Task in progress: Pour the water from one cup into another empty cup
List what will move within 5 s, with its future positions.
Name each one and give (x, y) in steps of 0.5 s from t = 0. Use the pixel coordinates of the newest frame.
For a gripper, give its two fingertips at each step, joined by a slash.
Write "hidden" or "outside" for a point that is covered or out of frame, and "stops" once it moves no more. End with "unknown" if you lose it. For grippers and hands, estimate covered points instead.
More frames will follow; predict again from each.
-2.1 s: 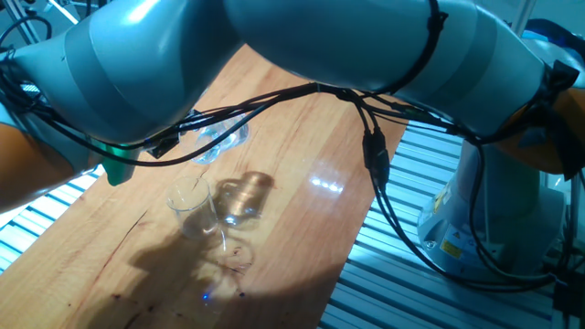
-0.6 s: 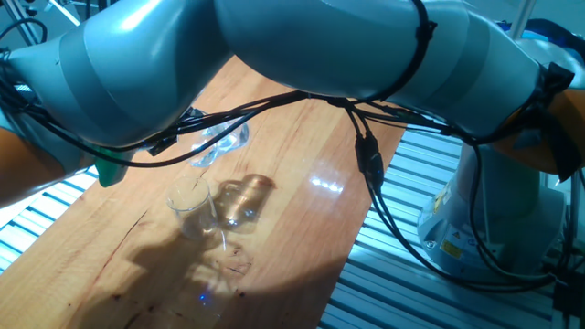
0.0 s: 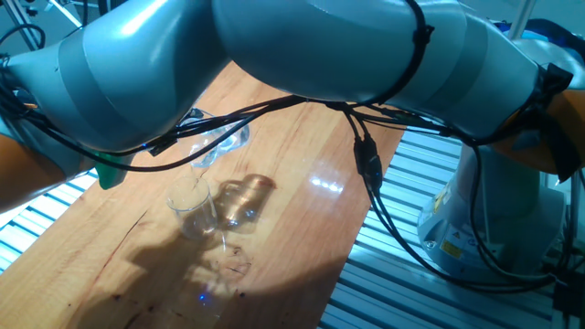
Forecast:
clear glass mug with handle: (218, 142) (218, 141) (218, 141) (218, 141) (218, 141) (218, 141) (215, 138) (215, 135) (217, 131) (221, 127) (225, 122)

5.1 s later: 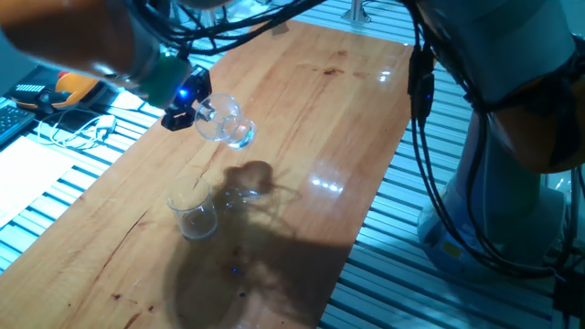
clear glass mug with handle: (226, 122) (232, 118) (239, 115) (244, 114) (245, 116) (244, 122) (244, 128) (241, 141) (241, 146) stops
gripper: (204, 117)/(209, 110) (210, 115)/(215, 108) (217, 111)/(222, 104) (222, 111)/(226, 104) (222, 114)/(227, 108) (222, 120)/(226, 114) (221, 127)/(225, 122) (218, 139)/(223, 134) (216, 148)/(221, 142) stops

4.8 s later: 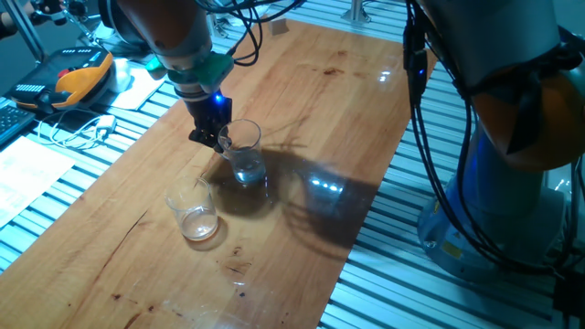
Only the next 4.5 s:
gripper: (219, 150)/(224, 145) (219, 148)/(223, 143) (219, 148)/(223, 143) (220, 149)/(224, 143) (220, 149)/(224, 144) (218, 151)/(225, 143) (218, 147)/(224, 138) (215, 138)/(222, 129) (216, 126)/(223, 117) (218, 103)/(219, 103)

